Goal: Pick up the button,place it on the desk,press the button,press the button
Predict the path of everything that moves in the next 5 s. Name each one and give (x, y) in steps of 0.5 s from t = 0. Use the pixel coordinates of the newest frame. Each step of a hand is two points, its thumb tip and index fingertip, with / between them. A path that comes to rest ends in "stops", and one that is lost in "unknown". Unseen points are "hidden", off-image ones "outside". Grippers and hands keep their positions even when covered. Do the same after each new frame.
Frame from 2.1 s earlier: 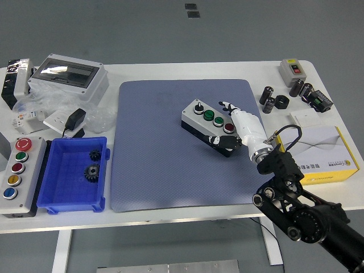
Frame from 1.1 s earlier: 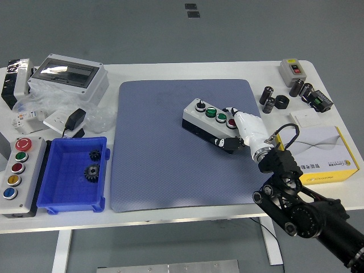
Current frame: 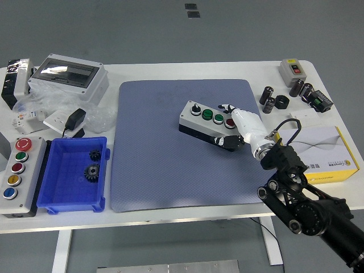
grey four-button control box: (210, 125) (213, 127) (213, 127) (213, 127) (213, 127) (212, 127) (209, 127) (185, 150) (185, 155) stops
white and black robot hand: (212, 139)/(219, 106) (205, 138)/(218, 98) (204, 136)/(219, 96) (208, 137)/(223, 98) (209, 141)/(223, 104) (210, 142)/(222, 105) (208, 143)/(217, 111) (191, 167)/(186, 130) (191, 171)/(183, 136) stops

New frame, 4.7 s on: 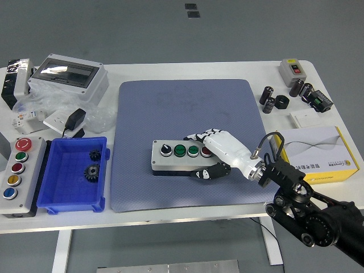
white and black robot hand: (191, 173)/(184, 139) (191, 173)/(182, 137) (191, 171)/(182, 136) (200, 165)/(188, 130) (219, 156)/(206, 120) (219, 157)/(208, 139) (215, 154)/(205, 149) (216, 151)/(207, 146) (218, 130)/(208, 123) (231, 114)/(229, 97) (244, 113)/(247, 96)

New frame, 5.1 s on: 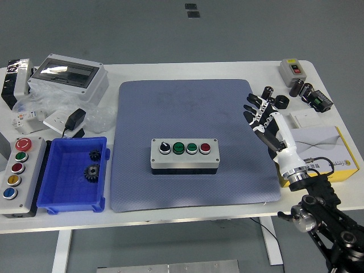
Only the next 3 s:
white and black robot hand: (245, 113)/(248, 98) (233, 121)/(237, 104) (222, 130)/(232, 106) (225, 127)/(237, 100) (227, 123)/(239, 97) (232, 120)/(245, 92) (234, 118)/(250, 87)

